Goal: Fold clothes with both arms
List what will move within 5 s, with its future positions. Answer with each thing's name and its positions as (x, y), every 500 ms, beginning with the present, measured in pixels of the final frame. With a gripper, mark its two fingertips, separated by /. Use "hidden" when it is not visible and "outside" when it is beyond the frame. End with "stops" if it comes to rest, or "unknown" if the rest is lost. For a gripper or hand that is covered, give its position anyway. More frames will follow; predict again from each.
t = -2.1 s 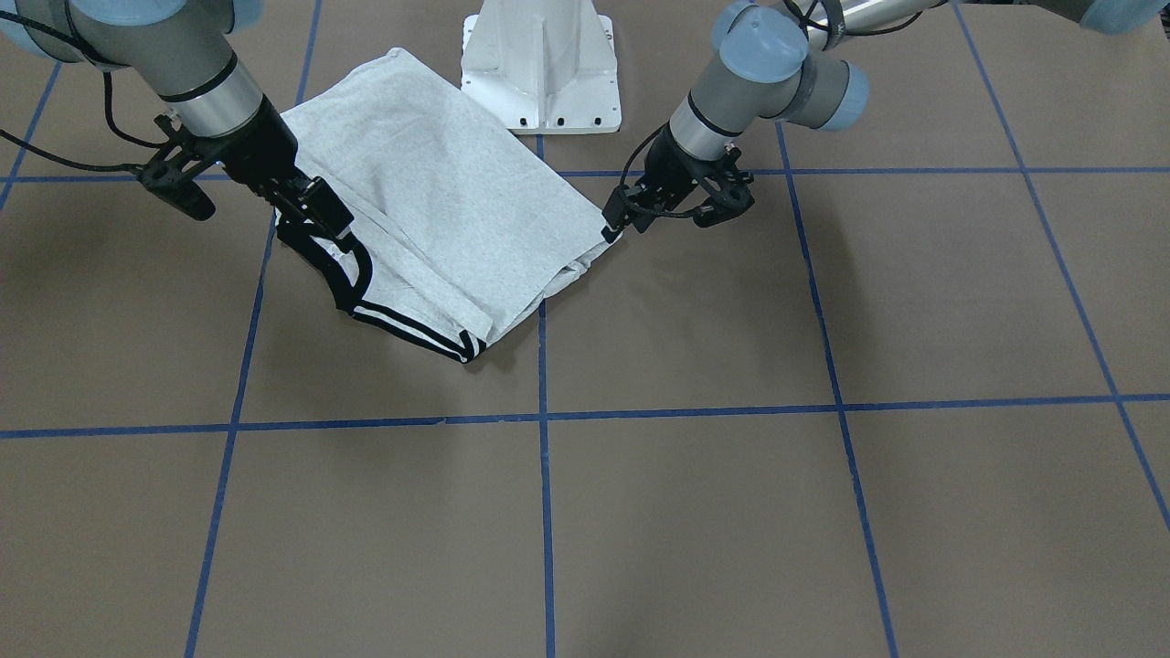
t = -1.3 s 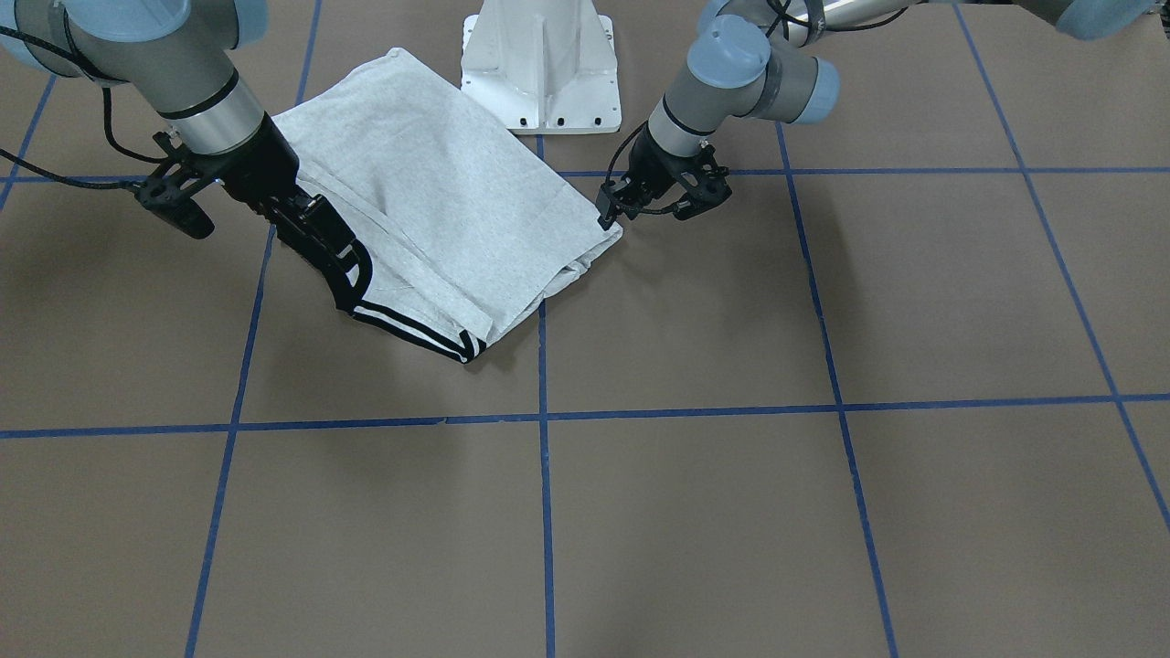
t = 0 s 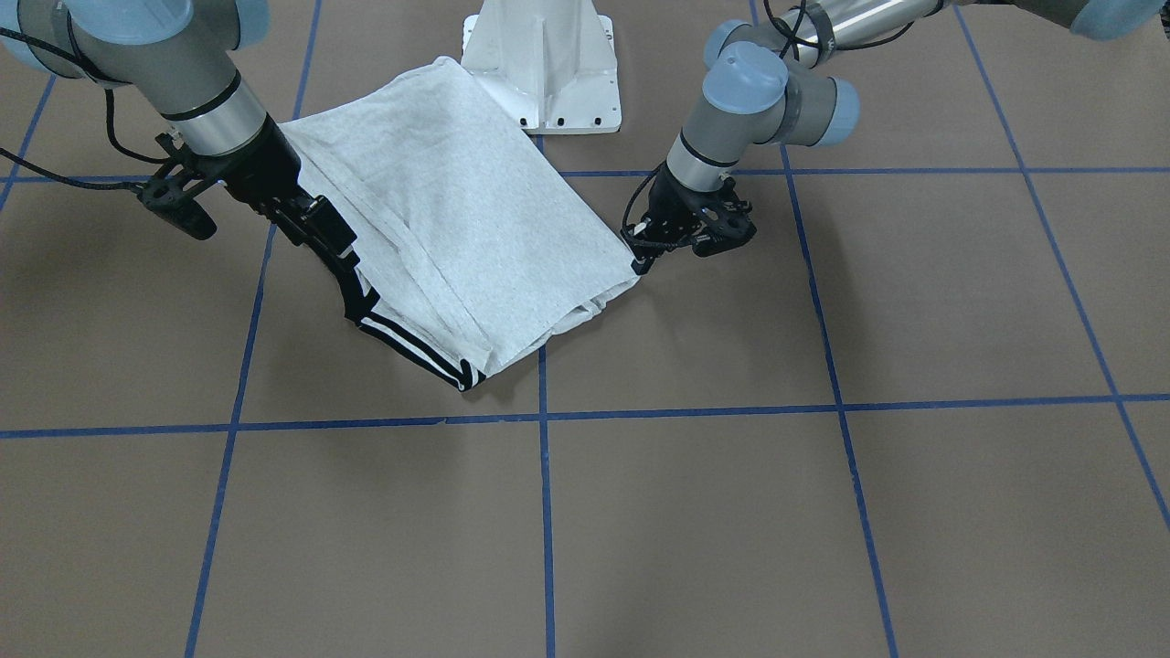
grey shirt with black trim: (457, 225) (498, 308) (538, 388) (541, 396) stops
robot's left gripper: (639, 276)/(638, 277) (674, 403)/(673, 404) (677, 534)/(676, 534) (665, 563)/(664, 563) (703, 499)/(673, 500) (733, 466)/(704, 465) (738, 463)/(709, 462) (743, 460)/(714, 458) (749, 455)/(720, 452) stops
robot's right gripper: (353, 267)/(306, 244) (353, 268)/(306, 245) (352, 271)/(305, 248) (377, 276)/(328, 256) (429, 285)/(370, 275) (470, 272)/(404, 276) (489, 270)/(427, 281) (492, 273)/(432, 284) (469, 273)/(410, 284) (404, 279)/(342, 290) (418, 281)/(353, 294)

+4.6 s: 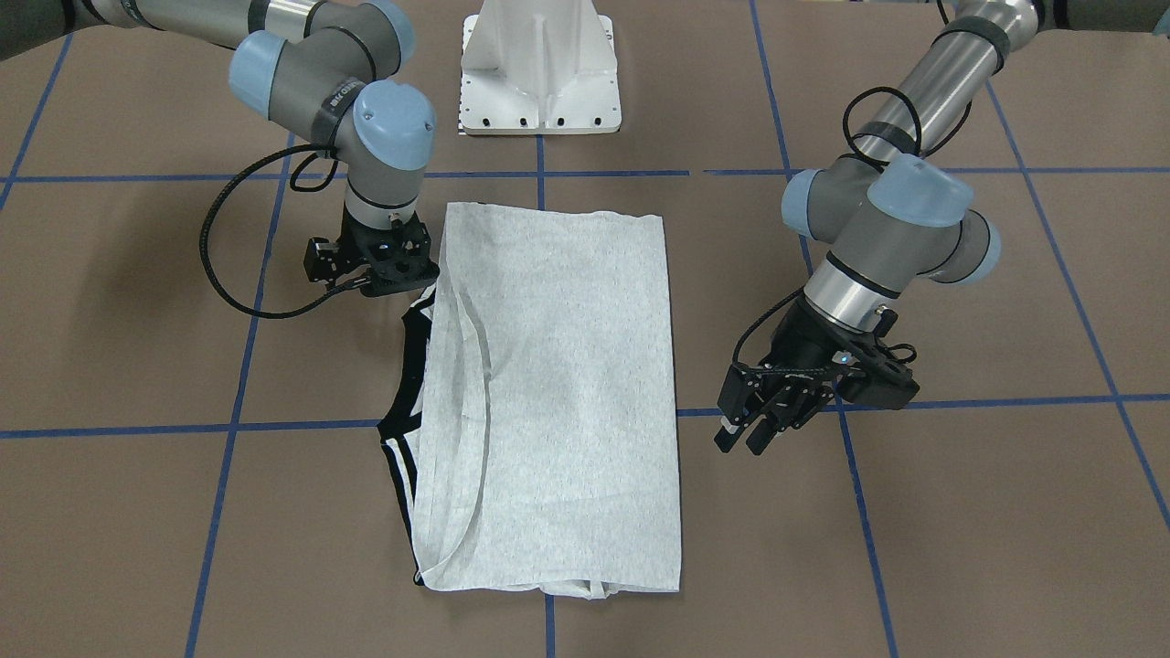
robot's left gripper: (751, 451)/(722, 448) (749, 448)/(719, 445) (747, 445)/(717, 442) (748, 443)/(718, 440) (747, 442)/(717, 439) (744, 439)/(714, 435) (738, 432)/(708, 427) (737, 430)/(706, 425) stops
robot's right gripper: (398, 278)/(335, 290) (430, 286)/(365, 299) (489, 328)/(426, 341) (489, 351)/(426, 363) (450, 381)/(384, 392) (374, 413)/(303, 430) (393, 398)/(319, 406) (453, 319)/(388, 306) (485, 272)/(438, 241) (492, 246)/(455, 212) (493, 243)/(459, 210)

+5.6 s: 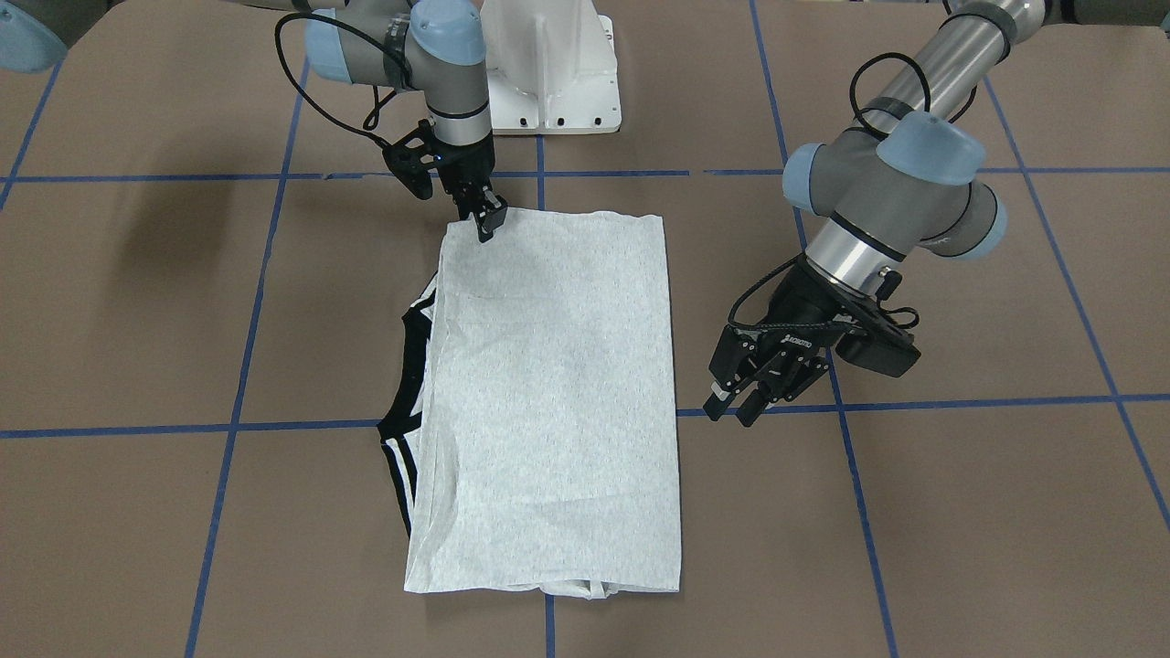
grey shirt with black trim: (545, 404) (539, 398) (533, 392) (531, 389) (531, 386) (530, 384) (530, 384) (530, 383) (528, 372) (527, 360) (526, 329)
robot's left gripper: (741, 422)/(710, 416) (740, 421)/(709, 415) (684, 349)/(658, 348) (620, 230)/(598, 235) (647, 198)/(628, 208) (642, 195)/(623, 205) (638, 198)/(620, 207) (631, 203)/(620, 208) (622, 199)/(621, 200) (620, 177)/(618, 177) (621, 139)/(620, 139)
robot's right gripper: (488, 242)/(466, 221) (480, 231)/(476, 227) (462, 218)/(458, 214) (455, 214)/(451, 211) (455, 213)/(451, 209) (456, 210)/(452, 207) (456, 210)/(452, 206) (456, 210)/(452, 206) (456, 210)/(452, 206) (461, 193)/(458, 189) (464, 155)/(460, 151)

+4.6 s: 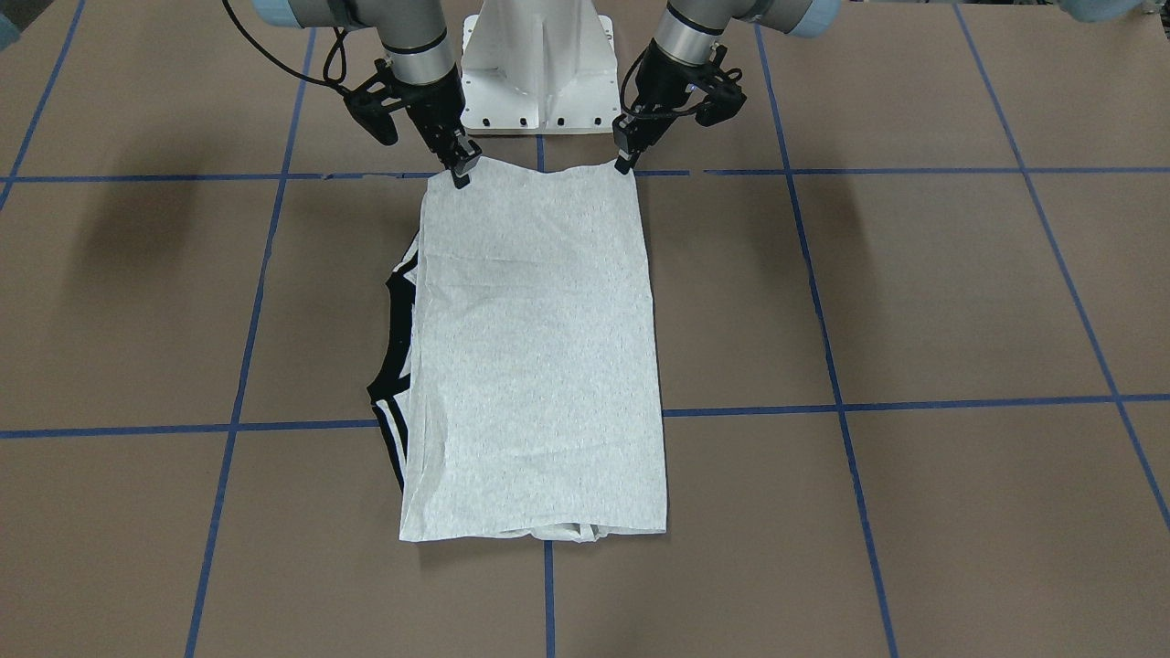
grey shirt with black trim: (526, 358) (526, 323) (526, 290) (523, 314) (521, 337) (520, 357) (519, 378) (521, 390) stops
robot's left gripper: (621, 173)/(620, 174) (618, 128)/(617, 129) (613, 108)/(612, 108) (621, 153)/(620, 153) (642, 277)/(640, 277) (650, 361)/(649, 362) (706, 430)/(677, 436) (758, 436)/(696, 441) (871, 445)/(799, 431) (1094, 438)/(1010, 410) outside
robot's right gripper: (462, 186)/(459, 183) (461, 147)/(457, 144) (452, 132)/(448, 129) (432, 189)/(428, 185) (423, 283)/(420, 279) (435, 364)/(430, 359) (415, 473)/(382, 446) (339, 518)/(279, 480) (194, 531)/(121, 508) outside outside

